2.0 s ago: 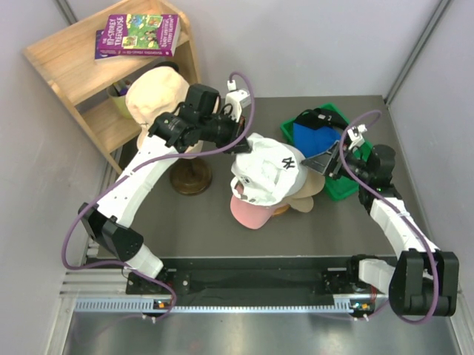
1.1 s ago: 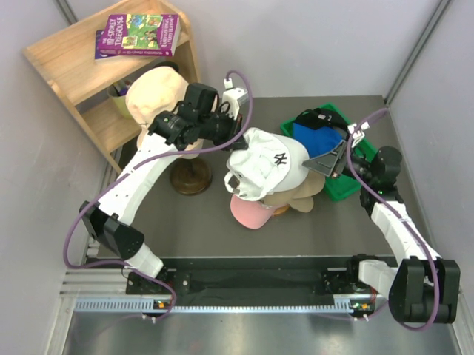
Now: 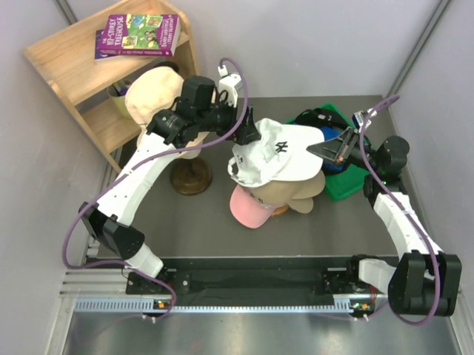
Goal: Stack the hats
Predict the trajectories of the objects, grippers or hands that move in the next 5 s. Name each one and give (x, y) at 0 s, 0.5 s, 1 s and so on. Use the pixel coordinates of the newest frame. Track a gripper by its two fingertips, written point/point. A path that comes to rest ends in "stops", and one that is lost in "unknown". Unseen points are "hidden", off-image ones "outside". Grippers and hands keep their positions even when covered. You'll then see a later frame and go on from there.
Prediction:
white baseball cap: (276, 153) (284, 157) (292, 152) (291, 155) (292, 152) (285, 161) (284, 170) (284, 172) (285, 176) stops
robot's left gripper: (241, 128)/(259, 136) (241, 133)/(255, 139) (239, 162)/(250, 165) (239, 181)/(248, 185) (230, 184)/(244, 189) (231, 160)/(246, 165) (235, 166)/(247, 170) (240, 169)/(240, 169) (239, 177)/(239, 177) (238, 181)/(238, 181) (239, 187)/(239, 187)
robot's right gripper: (308, 148)/(308, 148) (317, 155)/(317, 155) (324, 152)/(324, 152) (325, 151)/(325, 151) (326, 149)/(326, 149) (319, 156)/(319, 156) (317, 169)/(317, 169) (317, 174)/(317, 174) (318, 179)/(318, 179) (318, 185)/(318, 185) (318, 188)/(318, 188)

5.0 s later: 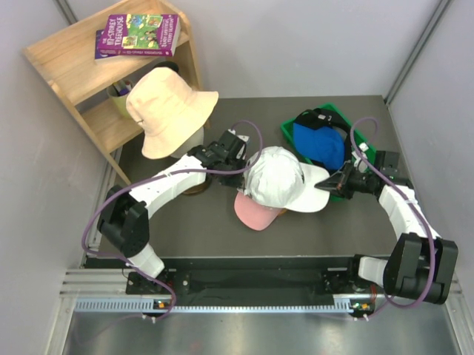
black baseball cap: (324, 138) (324, 138) (324, 138) (324, 138) (324, 138) (332, 136) (359, 131) (373, 135) (395, 90) (332, 80) (286, 93)
blue baseball cap: (319, 145) (319, 145) (319, 145) (319, 145) (319, 145) (324, 142) (342, 139) (348, 149) (319, 148) (314, 145) (314, 145)
green plastic tray: (335, 151) (335, 151) (335, 151) (335, 151) (335, 151) (337, 150) (346, 149) stops
robot's left gripper: (239, 187)/(239, 187) (223, 183)/(240, 186) (215, 182)/(237, 185) (215, 181)/(237, 186) (237, 151)/(258, 156) (247, 130)/(268, 135) (253, 123)/(273, 128) (256, 120)/(276, 126) (258, 114)/(278, 118) (270, 100)/(287, 97) (280, 94)/(290, 83)
robot's right gripper: (318, 188)/(318, 188) (324, 190)/(336, 199) (341, 152)/(358, 162) (342, 139)/(357, 149) (343, 131)/(358, 139) (353, 141)/(353, 141) (378, 131)/(378, 131) (392, 133)/(393, 133) (417, 95)/(417, 95) (357, 85)/(357, 85) (308, 97)/(308, 97)

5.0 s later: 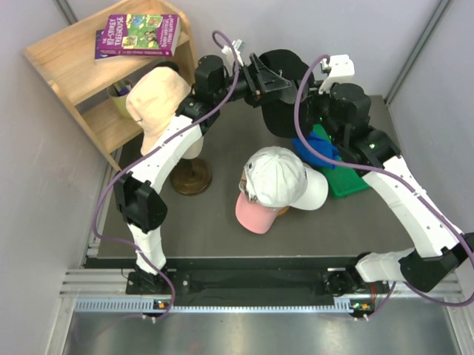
black baseball cap: (287, 92) (277, 101) (281, 104) (290, 109) (300, 114) (298, 129) (291, 145) (284, 153) (279, 157) stops
robot's left gripper: (280, 94)/(290, 83) (278, 86)/(287, 74) (275, 91)/(284, 78) (274, 78)/(277, 75) (288, 85)/(288, 85) (285, 121)/(285, 120) (269, 136)/(270, 136) (258, 152)/(259, 152) (249, 164)/(250, 164) stops
robot's right gripper: (309, 98)/(309, 97) (298, 108)/(298, 107) (301, 109)/(302, 109) (300, 112)/(300, 111) (324, 116)/(325, 116) (323, 140)/(328, 139) (323, 158)/(349, 157) (302, 160)/(323, 166) (308, 185)/(314, 198) (306, 179)/(309, 189) (310, 177)/(312, 182)

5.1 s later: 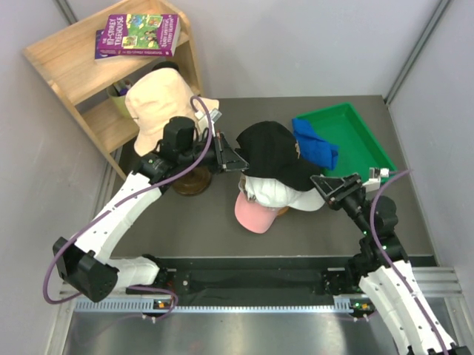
white baseball cap: (283, 179) (283, 179) (284, 181) (286, 185) (289, 188) stops
black baseball cap: (277, 155) (277, 158) (278, 161) (284, 167) (291, 170) (292, 171) stops
robot's left gripper: (247, 166)/(248, 166) (247, 174)/(248, 174) (247, 178)/(249, 178) (239, 169)/(252, 167) (236, 169)/(251, 167) (242, 166)/(255, 164) (251, 171)/(258, 171) (253, 175)/(259, 175) stops
robot's right gripper: (313, 176)/(314, 181) (310, 175)/(311, 180) (312, 175)/(312, 175) (317, 180)/(317, 180) (325, 188)/(325, 188) (324, 191)/(324, 191) (325, 191)/(325, 191) (327, 200)/(335, 210) (331, 197)/(338, 208) (325, 189)/(328, 194) (329, 186)/(329, 187)

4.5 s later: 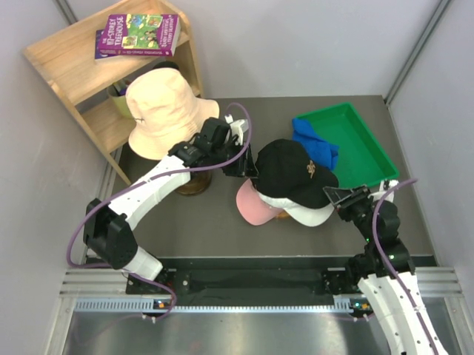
white baseball cap: (292, 190) (291, 189) (290, 188) (286, 184) (281, 180) (285, 180) (289, 180) stops
black baseball cap: (295, 173) (294, 173) (293, 173) (290, 170) (285, 166) (288, 166) stops
blue baseball cap: (314, 145) (314, 145) (314, 145) (314, 145) (314, 145) (314, 145) (313, 141) (313, 141) (313, 141) (313, 140) (332, 130)
pink baseball cap: (269, 191) (268, 190) (267, 189) (264, 186) (260, 181) (265, 184) (268, 189) stops
robot's left gripper: (253, 176)/(259, 176) (252, 176)/(258, 176) (252, 176)/(258, 176) (251, 174)/(257, 174) (248, 170)/(254, 170) (251, 173)/(258, 174) (244, 177)/(261, 179) (236, 180)/(256, 182) (236, 155)/(257, 158) (249, 131)/(272, 132) (257, 122)/(278, 124)
robot's right gripper: (326, 189)/(328, 192) (329, 187)/(329, 188) (326, 192)/(326, 192) (320, 191)/(320, 192) (314, 188)/(316, 191) (315, 217)/(330, 228) (331, 184)/(350, 200) (338, 145)/(355, 161) (332, 139)/(345, 154) (326, 150)/(330, 156) (352, 131)/(352, 131)

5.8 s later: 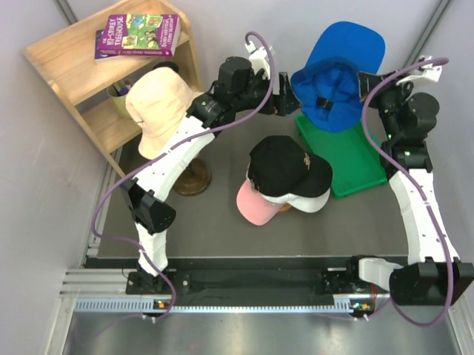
blue baseball cap: (338, 77) (311, 97) (307, 103) (306, 107) (306, 104) (310, 93) (314, 81) (323, 68) (322, 72) (302, 100) (289, 118)
robot's left gripper: (280, 102)/(301, 105) (272, 75)/(295, 80) (290, 78)/(290, 78) (295, 83)/(295, 83) (290, 77)/(295, 82) (275, 65)/(298, 81) (274, 76)/(298, 80) (266, 90)/(290, 91) (262, 99)/(286, 101) (252, 83)/(278, 87) (245, 83)/(272, 86)
robot's right gripper: (360, 73)/(360, 73) (333, 86)/(333, 86) (320, 87)/(338, 83) (334, 56)/(356, 45) (315, 77)/(315, 77) (362, 50)/(363, 49) (337, 56)/(337, 56) (348, 44)/(348, 44) (345, 44)/(345, 43) (296, 82)/(296, 82) (284, 116)/(285, 115)

